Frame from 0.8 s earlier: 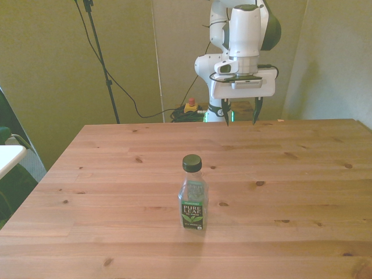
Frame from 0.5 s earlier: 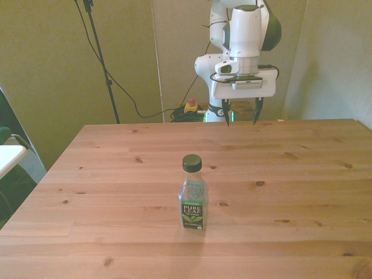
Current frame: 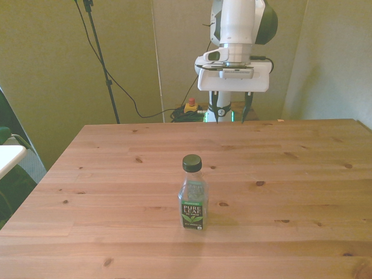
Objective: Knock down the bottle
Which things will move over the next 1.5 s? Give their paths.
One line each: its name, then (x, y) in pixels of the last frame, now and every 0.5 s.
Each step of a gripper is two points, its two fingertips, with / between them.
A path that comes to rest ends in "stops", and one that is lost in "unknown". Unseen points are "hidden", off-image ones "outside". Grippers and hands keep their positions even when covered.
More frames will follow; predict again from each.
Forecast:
robot gripper: (217, 123)/(242, 124) (196, 137)/(212, 137) (191, 155)/(194, 155) (191, 169)/(195, 170)

